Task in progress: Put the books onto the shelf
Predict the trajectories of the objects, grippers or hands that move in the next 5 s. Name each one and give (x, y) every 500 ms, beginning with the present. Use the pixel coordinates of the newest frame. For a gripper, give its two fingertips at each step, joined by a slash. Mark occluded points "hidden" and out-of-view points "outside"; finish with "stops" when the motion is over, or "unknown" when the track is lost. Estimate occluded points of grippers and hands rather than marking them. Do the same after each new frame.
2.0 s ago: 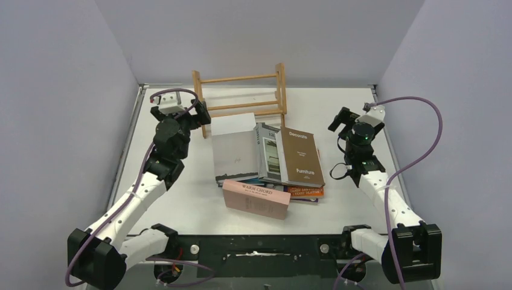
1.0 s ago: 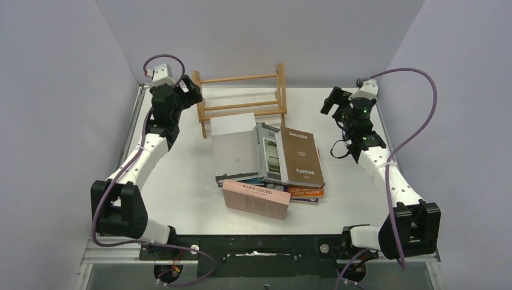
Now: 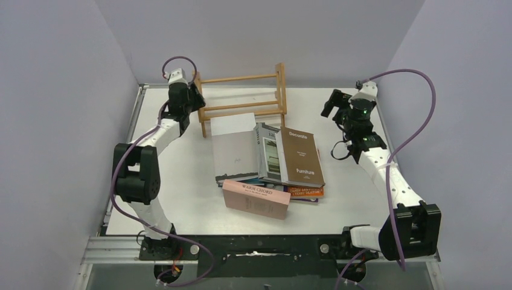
pink Warm Chord book: (256, 199) (256, 199) (256, 199) (256, 199) (256, 199) (256, 199) (256, 199) (256, 199) (256, 199) (255, 193) (252, 181)
wooden rack shelf: (241, 100) (236, 102) (232, 103) stops
robot's left gripper: (194, 99)/(201, 96) (199, 101)/(202, 100) (189, 108)/(191, 107) (176, 112)/(193, 105) (185, 105)/(203, 98) (205, 119)/(222, 116) (202, 127)/(219, 124) (182, 129)/(199, 123) (169, 130)/(186, 122) stops
robot's right gripper: (326, 104)/(349, 110) (327, 106)/(349, 112) (326, 107)/(348, 113) (325, 107)/(347, 113) (314, 112)/(336, 116) (297, 124)/(318, 124) (257, 160)/(273, 143) (242, 203)/(254, 181) (239, 202)/(248, 178) (243, 207)/(252, 186) (248, 204)/(251, 196)

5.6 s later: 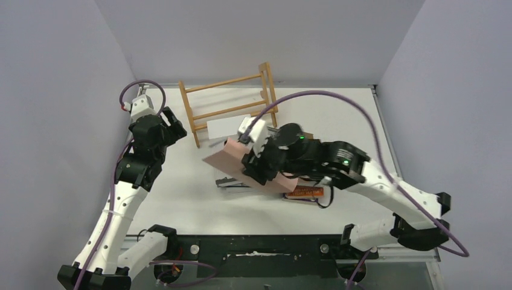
pink Warm Chord book: (250, 167) (229, 90) (211, 70) (205, 75) (197, 89) (194, 97) stops
robot's left gripper: (162, 131)/(179, 122) (154, 127)/(172, 117) (139, 123)/(154, 111) (144, 127)/(159, 115) (135, 131)/(150, 119) (131, 135)/(147, 123) (132, 138)/(148, 126) (132, 138)/(148, 126) (133, 139)/(149, 127) (159, 135)/(173, 127) (204, 131)/(216, 127)
robot's right gripper: (244, 169)/(249, 159) (233, 89)/(242, 83) (210, 71)/(219, 68) (200, 71)/(208, 69) (190, 84)/(198, 82) (190, 96)/(198, 94) (187, 101)/(201, 98) (184, 103)/(200, 99) (195, 106)/(213, 101) (233, 105)/(254, 101) (282, 132)/(304, 134)

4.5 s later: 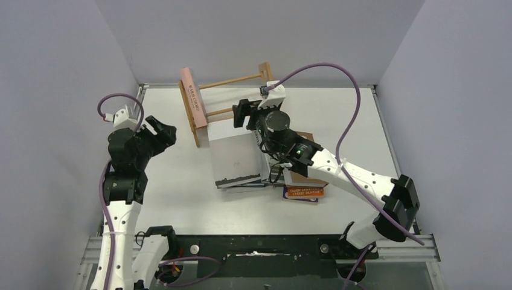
brown Decorate Furniture book: (303, 158) (303, 158) (303, 158) (303, 158) (304, 158) (305, 158) (298, 153) (289, 142) (281, 133) stops
robot's left gripper: (160, 135)/(174, 127) (209, 131)/(221, 128) (262, 131)/(277, 131) (277, 144)/(292, 146) (281, 150)/(293, 150) (292, 151)/(293, 151) (286, 142)/(286, 142) (263, 123)/(263, 123) (267, 124)/(267, 124) (266, 126)/(266, 126) (239, 116)/(252, 112)
robot's right gripper: (235, 106)/(256, 102) (285, 132)/(307, 134) (314, 148)/(334, 156) (322, 153)/(339, 163) (324, 150)/(339, 161) (326, 152)/(341, 163) (324, 149)/(338, 159) (307, 146)/(314, 150) (293, 141)/(295, 141) (284, 136)/(282, 136) (284, 135)/(283, 135)

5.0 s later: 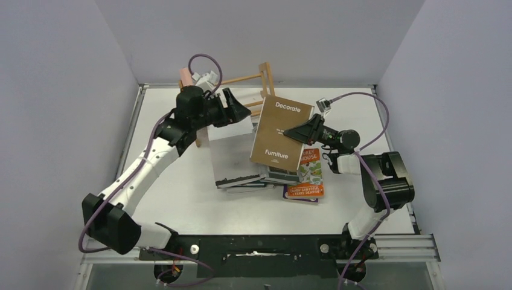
brown Decorate Furniture book: (282, 134) (239, 72) (228, 83) (220, 88) (214, 89) (207, 91) stops
robot's left gripper: (237, 114)/(250, 111) (187, 105)/(204, 99) (168, 119)/(186, 110) (168, 123)/(186, 115) (169, 127)/(187, 120) (168, 129)/(186, 121) (168, 132)/(185, 124) (166, 131)/(184, 123) (171, 130)/(188, 122) (195, 149)/(210, 143) (204, 150)/(218, 144)
robot's right gripper: (284, 134)/(283, 134) (240, 73)/(242, 73) (224, 90)/(227, 90) (218, 90)/(221, 90) (210, 88)/(215, 88) (197, 96)/(210, 94) (200, 98)/(214, 95) (218, 82)/(233, 80) (227, 92)/(241, 90) (240, 99)/(255, 96) (234, 101)/(250, 98)

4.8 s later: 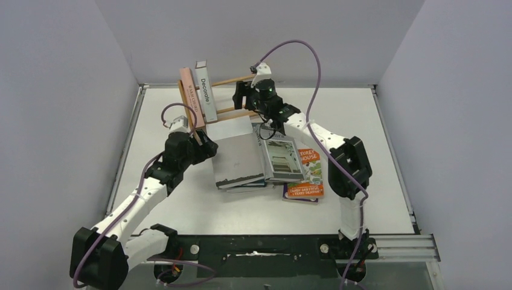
grey ianra book with photo cover: (282, 155) (283, 155) (284, 155) (285, 156) (289, 160) (294, 164) (296, 166) (296, 167) (296, 167) (295, 166) (306, 140)
large grey and white book: (236, 152) (236, 152) (237, 153) (238, 154) (242, 159) (245, 164) stops
robot's left gripper: (203, 151)/(217, 145) (207, 151)/(221, 145) (212, 150)/(225, 145) (216, 153)/(230, 148) (224, 160)/(238, 156) (215, 147)/(230, 143) (230, 138)/(246, 136) (267, 149)/(283, 150) (269, 152)/(284, 153) (265, 149)/(280, 149) (255, 134)/(271, 132)
robot's right gripper: (234, 97)/(251, 94) (234, 102)/(250, 99) (235, 107)/(251, 104) (237, 117)/(252, 113) (240, 127)/(255, 123) (248, 116)/(266, 112) (273, 129)/(293, 126) (299, 152)/(318, 154) (304, 165)/(318, 168) (309, 165)/(309, 165) (323, 134)/(323, 134)

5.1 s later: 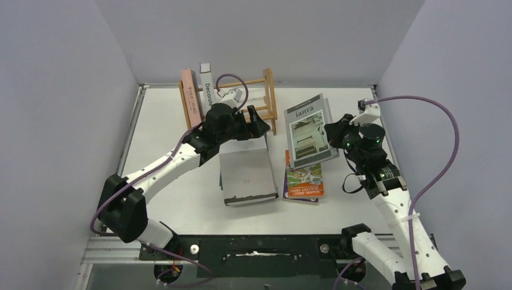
grey ianra book with photo cover: (310, 131) (301, 125) (292, 118) (285, 117) (278, 113) (265, 97) (250, 90) (234, 95) (221, 94) (216, 96) (215, 96)
robot's left gripper: (255, 129)/(270, 127) (258, 120)/(270, 118) (264, 121)/(274, 119) (267, 116)/(274, 114) (267, 112)/(270, 112) (256, 98)/(260, 98) (246, 86)/(250, 86) (231, 82)/(235, 81) (217, 84)/(221, 83) (213, 90)/(217, 89) (210, 90)/(220, 88)
robot's right gripper: (326, 125)/(326, 126) (321, 116)/(321, 116) (312, 110)/(312, 110) (305, 109)/(305, 109) (301, 111)/(302, 111) (311, 106)/(320, 108) (319, 106)/(329, 108) (317, 115)/(327, 117) (317, 118)/(326, 120) stops

